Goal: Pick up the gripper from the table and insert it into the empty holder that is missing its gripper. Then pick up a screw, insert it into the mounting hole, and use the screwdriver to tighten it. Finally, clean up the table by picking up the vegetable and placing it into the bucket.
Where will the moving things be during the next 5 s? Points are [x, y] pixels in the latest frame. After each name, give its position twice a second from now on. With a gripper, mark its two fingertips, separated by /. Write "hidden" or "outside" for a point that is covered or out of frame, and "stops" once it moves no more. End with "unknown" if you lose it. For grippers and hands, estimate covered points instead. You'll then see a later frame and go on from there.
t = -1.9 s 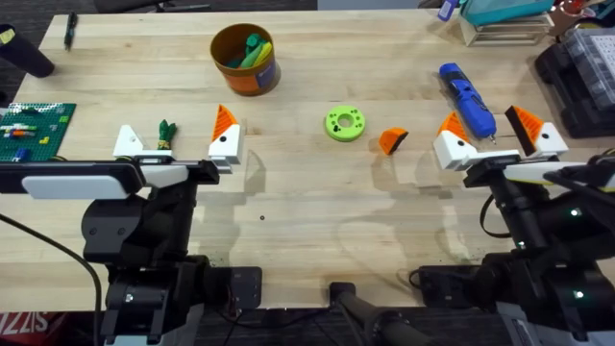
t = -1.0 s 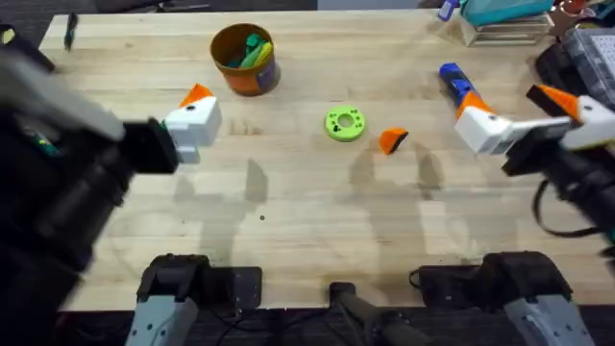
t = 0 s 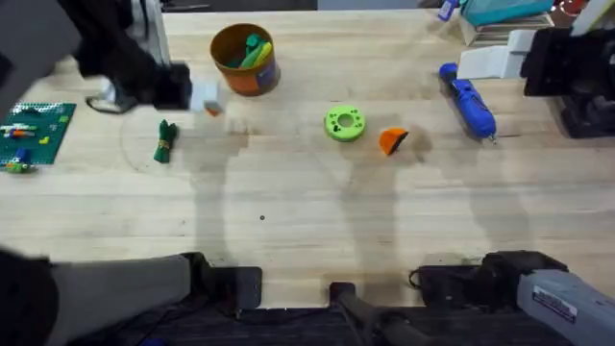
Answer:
robot's left gripper: [161, 110]/[209, 109] [155, 144]/[196, 139] [164, 144]/[182, 141] [167, 143]/[179, 142] [161, 137]/[199, 129] [123, 37]/[183, 40] [171, 50]/[234, 77] [237, 110]/[282, 149] [264, 130]/[301, 170] [290, 147]/[318, 198] [290, 148]/[318, 198]

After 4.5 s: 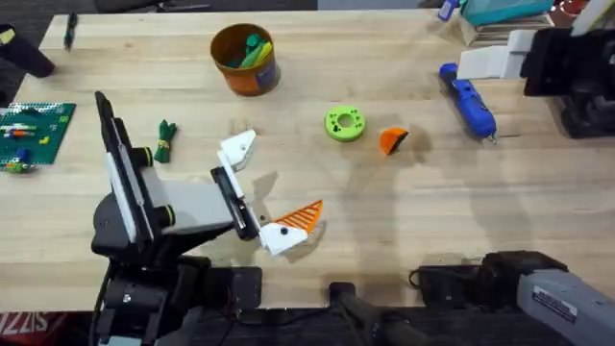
orange ribbed gripper finger: [392, 140] [392, 140] [392, 140] [392, 140] [392, 141] [384, 141] [364, 132] [315, 145] [294, 156] [278, 158] [273, 155]
robot's right gripper: [459, 69]/[513, 70] [458, 69]/[512, 70] [386, 126]/[426, 107] [376, 148]/[411, 126] [384, 143]/[398, 136] [391, 136]/[391, 136] [384, 126]/[384, 126] [324, 143]/[324, 143] [312, 155]/[312, 155] [297, 150]/[297, 150] [289, 150]/[289, 150]

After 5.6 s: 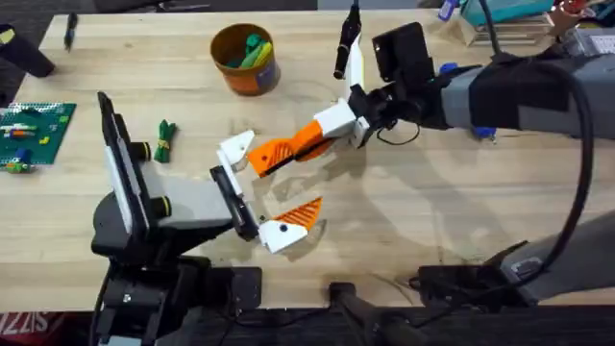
orange ribbed gripper finger: [272, 155] [272, 154] [271, 152] [267, 152] [261, 151] [256, 147] [250, 145] [249, 145] [253, 146] stops
robot's right gripper: [290, 149]/[290, 149] [289, 148]/[289, 148] [287, 143]/[287, 143] [279, 148]/[279, 148] [277, 148]/[277, 148] [269, 137]/[269, 137] [260, 140]/[260, 140] [257, 138]/[257, 138] [256, 139]/[258, 142] [255, 142]/[260, 150] [284, 111]/[291, 132]

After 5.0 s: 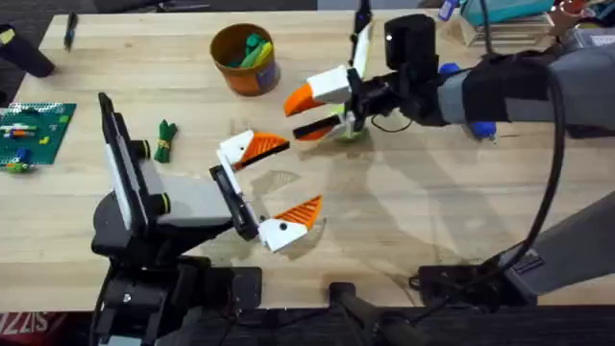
robot's right gripper: [284, 111]/[291, 132] [305, 105]/[316, 122] [326, 92]/[352, 97] [339, 132]/[373, 109] [330, 137]/[354, 118] [322, 158]/[351, 133] [313, 141]/[347, 119] [309, 133]/[332, 118] [314, 131]/[333, 118] [316, 133]/[332, 122] [321, 129]/[331, 123]

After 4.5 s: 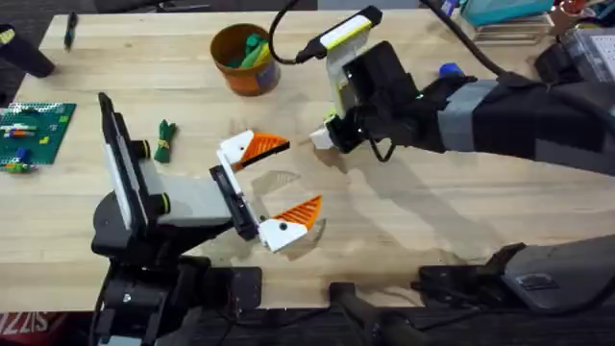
robot's right gripper: [316, 133]/[332, 122] [321, 129]/[331, 123] [321, 130]/[331, 123] [320, 128]/[331, 121] [321, 130]/[332, 123] [322, 132]/[331, 125] [327, 128]/[329, 127] [329, 126]/[329, 126] [328, 109]/[328, 109] [332, 88]/[332, 88] [300, 67]/[300, 67]

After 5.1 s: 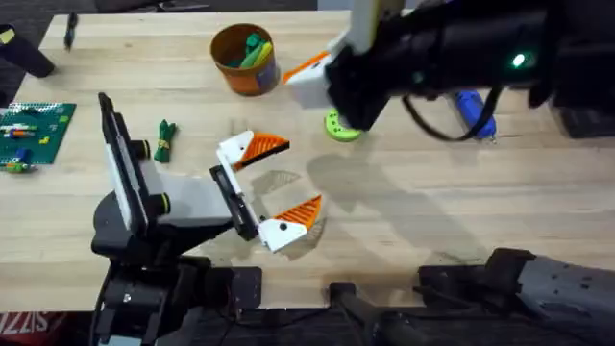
robot's right gripper: [287, 79]/[287, 79] [232, 120]/[232, 120] [216, 132]/[216, 132] [222, 135]/[222, 135] [225, 133]/[225, 133] stops

